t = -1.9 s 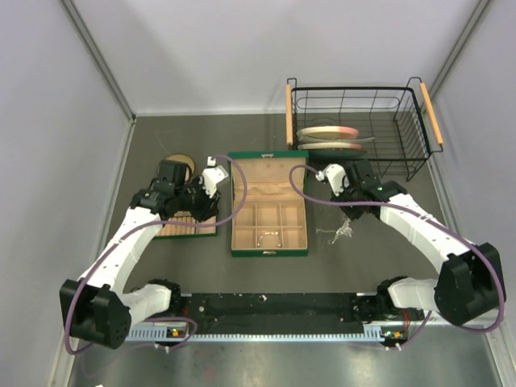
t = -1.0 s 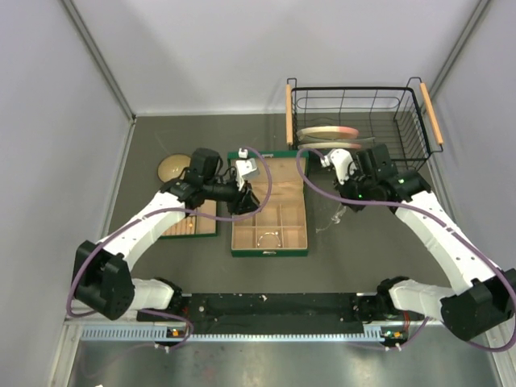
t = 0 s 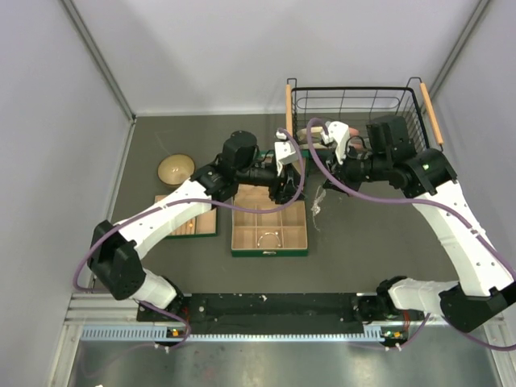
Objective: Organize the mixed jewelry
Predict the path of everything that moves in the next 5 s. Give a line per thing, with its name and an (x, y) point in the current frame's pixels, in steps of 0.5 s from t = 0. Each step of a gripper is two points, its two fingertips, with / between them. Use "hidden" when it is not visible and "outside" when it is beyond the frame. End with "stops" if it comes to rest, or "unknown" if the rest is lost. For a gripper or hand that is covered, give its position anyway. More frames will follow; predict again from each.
robot's left gripper: (306, 184)/(309, 197) (316, 188)/(317, 203) (318, 190)/(318, 198) (320, 194)/(320, 200) (319, 202)/(319, 207) (321, 209)/(321, 212) (320, 208)/(320, 214) (319, 209)/(319, 212) (318, 212)/(318, 212) (317, 210)/(317, 210) (310, 194)/(310, 194)

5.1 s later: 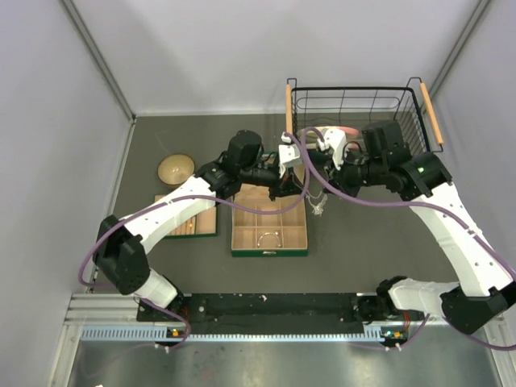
silver chain necklace: (318, 203) (302, 194) (288, 183) (282, 177) (282, 175) (283, 175) stops
robot's left gripper: (306, 191)/(306, 191) (287, 188)/(287, 188) (271, 177)/(271, 177) (262, 169)/(262, 169) (261, 170)/(261, 170) (262, 167)/(262, 167) stops
robot's right gripper: (323, 190)/(324, 189) (312, 181)/(312, 181) (297, 172)/(297, 171) (293, 163)/(294, 163) (293, 161)/(294, 161) (294, 161)/(294, 161) (296, 157)/(297, 157) stops

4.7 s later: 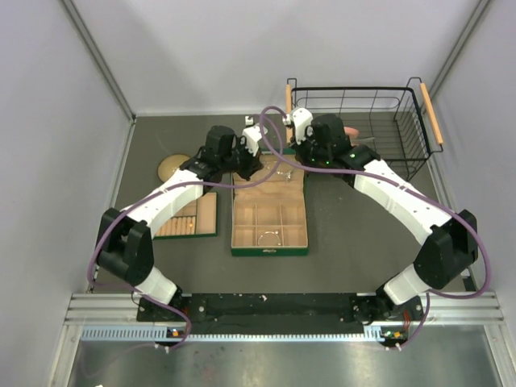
robot's left gripper: (262, 166)/(262, 166) (262, 164)/(262, 164) (265, 165)/(265, 165) (265, 166)/(265, 166) (264, 168)/(264, 169) (254, 167)/(261, 174) (238, 175)/(247, 184) (234, 186)/(241, 196) (233, 186)/(239, 196) (235, 189)/(241, 199) (237, 187)/(242, 198)
robot's right gripper: (296, 157)/(297, 157) (297, 157)/(297, 156) (297, 157)/(297, 157) (296, 160)/(298, 159) (294, 169)/(300, 164) (290, 182)/(294, 176) (289, 191)/(293, 181) (289, 194)/(291, 183) (288, 186)/(290, 178) (287, 180)/(289, 177) (287, 178)/(287, 176)

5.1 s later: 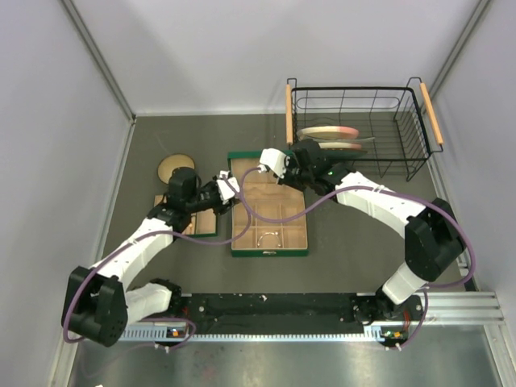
silver open bangle: (269, 239) (269, 239) (269, 239) (269, 239) (269, 239) (269, 239) (272, 242) (274, 244) (276, 244) stops
robot's left gripper: (239, 188)/(243, 199) (246, 182)/(250, 194) (251, 181)/(253, 193) (255, 181)/(256, 191) (256, 186)/(257, 191) (256, 188)/(256, 188) (256, 192)/(256, 192) (255, 196)/(255, 196) stops
robot's right gripper: (287, 178)/(287, 176) (287, 178)/(287, 177) (287, 179)/(287, 178) (287, 179)/(287, 178) (286, 178)/(287, 177) (287, 179)/(287, 178) (285, 181)/(285, 180) (281, 184)/(282, 183) (278, 186)/(278, 186) stops

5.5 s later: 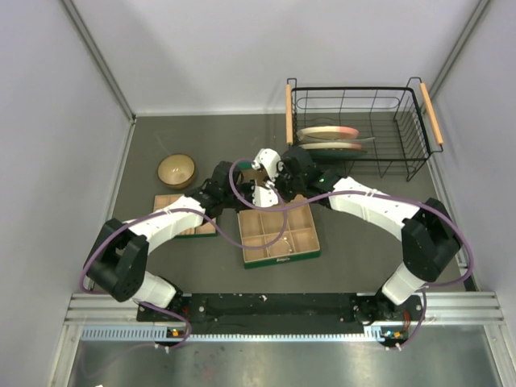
green jewelry box with beige lining: (275, 210) (275, 210) (276, 210) (276, 210) (280, 210) (282, 211) (284, 209) stops
robot's left gripper: (260, 198)/(260, 198) (259, 199)/(259, 199) (259, 199)/(259, 199) (259, 197)/(259, 197) (263, 195)/(263, 195) (266, 195)/(266, 195) (269, 192)/(269, 192) (270, 190)/(270, 190) (270, 191)/(270, 191) (268, 195)/(268, 195) (268, 195)/(268, 195)
robot's right gripper: (275, 192)/(278, 186) (276, 194)/(279, 188) (274, 196)/(279, 191) (276, 196)/(277, 195) (280, 194)/(281, 194) (284, 196)/(284, 195) (288, 195)/(288, 194) (288, 193)/(289, 193) (292, 190)/(293, 189) (281, 168)/(282, 167) (285, 178)/(286, 177)

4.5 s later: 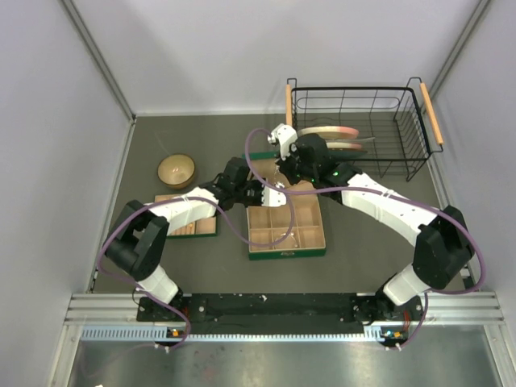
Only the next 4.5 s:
robot's right gripper: (281, 168)/(282, 167) (285, 178)/(286, 178) (285, 179)/(286, 178) (285, 182)/(286, 181) (284, 188)/(288, 184) (284, 190)/(290, 183) (287, 190)/(295, 182) (288, 194)/(300, 181) (292, 194)/(304, 181) (285, 186)/(299, 172)

